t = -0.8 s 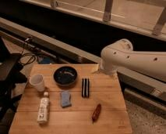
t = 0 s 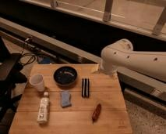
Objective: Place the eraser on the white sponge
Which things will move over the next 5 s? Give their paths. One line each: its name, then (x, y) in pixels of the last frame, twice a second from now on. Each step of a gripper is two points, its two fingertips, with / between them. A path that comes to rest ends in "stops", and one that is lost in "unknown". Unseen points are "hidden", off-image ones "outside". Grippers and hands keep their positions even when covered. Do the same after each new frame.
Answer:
robot's right gripper: (94, 73)/(113, 78) (94, 73)/(113, 78) (94, 73)/(113, 78) (91, 72)/(110, 75) (89, 71)/(108, 74) (86, 70)/(105, 72) (84, 70)/(103, 72) (83, 72)/(102, 73) (83, 81)/(99, 84) (82, 83)/(98, 86) (81, 84)/(97, 86)

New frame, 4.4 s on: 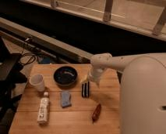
black and white striped eraser: (86, 88) (84, 88) (83, 88) (82, 88) (80, 88) (79, 89) (78, 89) (76, 89) (75, 89) (73, 89) (72, 89)
robot's right gripper: (82, 84)/(98, 87) (81, 84)/(97, 87) (81, 84)/(96, 87) (80, 85)/(96, 86) (79, 86)/(94, 87) (78, 88)/(93, 89) (81, 88)/(90, 89) (83, 87)/(87, 87) (81, 85)/(83, 85) (77, 87)/(79, 87) (71, 88)/(73, 88)

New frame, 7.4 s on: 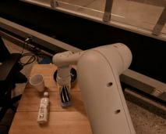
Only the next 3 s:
black and white striped eraser: (65, 93) (65, 94) (66, 99) (66, 99) (67, 97) stops
robot's right gripper: (63, 93)/(65, 93) (63, 93)/(65, 93) (65, 98)/(66, 98) (62, 99)/(68, 97) (59, 99)/(72, 95) (58, 99)/(75, 95) (59, 94)/(76, 89)

